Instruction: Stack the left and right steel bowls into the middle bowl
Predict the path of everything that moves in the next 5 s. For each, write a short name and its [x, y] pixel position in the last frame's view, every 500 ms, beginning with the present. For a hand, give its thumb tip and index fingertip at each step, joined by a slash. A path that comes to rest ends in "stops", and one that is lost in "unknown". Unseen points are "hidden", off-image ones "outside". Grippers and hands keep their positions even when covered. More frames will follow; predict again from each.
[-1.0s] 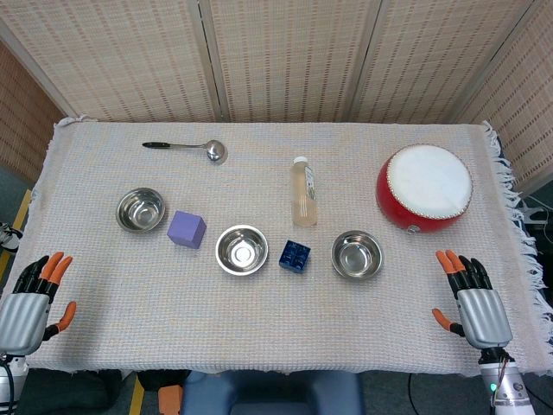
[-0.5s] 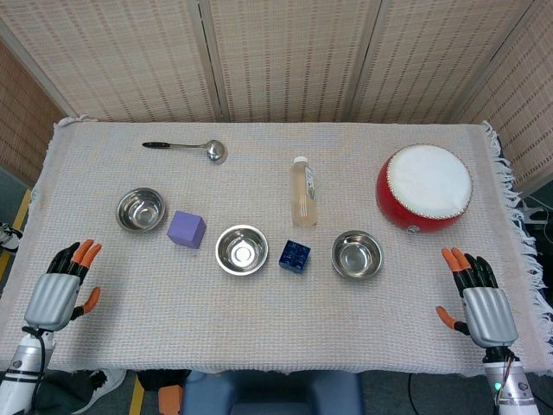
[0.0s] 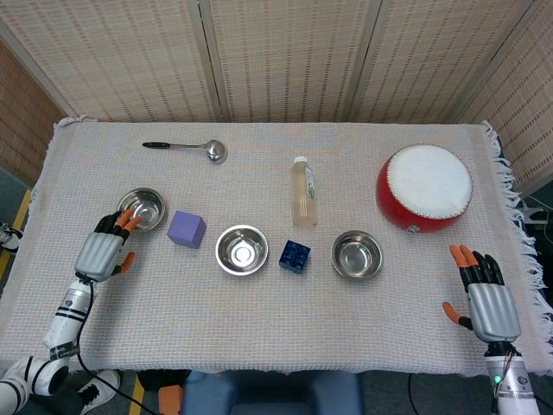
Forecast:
steel bowl: [141, 210] [141, 210] [147, 213] [157, 208] [209, 222] [243, 247] stops
steel bowl: [357, 255] [357, 255] [357, 255] [357, 255] [357, 255] [357, 255] [357, 255] [357, 255] [356, 254] [347, 251] [308, 246]
left robot hand: [132, 253]/[139, 219] [145, 243]/[151, 219] [140, 227]/[142, 214] [143, 222]/[143, 213] [194, 239]/[193, 229] [231, 258]/[231, 249] [217, 274]/[232, 241] [184, 278]/[196, 240] [153, 278]/[162, 237] [138, 274]/[143, 232] [117, 271]/[119, 229]
right robot hand: [445, 303]/[452, 246] [447, 303]/[455, 245] [444, 306]/[451, 248] [437, 311]/[443, 252] [433, 315]/[437, 255] [435, 315]/[441, 254] [430, 315]/[433, 255] [405, 305]/[400, 259] [372, 284]/[366, 263] [357, 272]/[355, 263] [324, 267]/[320, 258]

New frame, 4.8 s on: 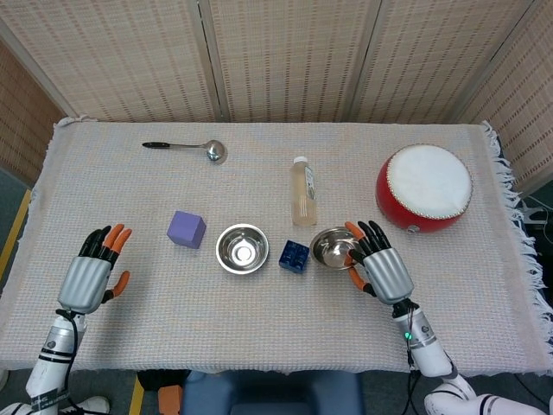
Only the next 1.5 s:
steel bowl: [335, 248] [268, 244] [244, 247] [241, 247]
left robot hand: [126, 272]/[130, 230] [104, 270]/[102, 226] [86, 269]/[80, 224] [74, 278]/[68, 232]
right robot hand: [351, 270]/[347, 261] [285, 262]/[280, 253] [260, 263]/[247, 246] [292, 277]/[273, 229]

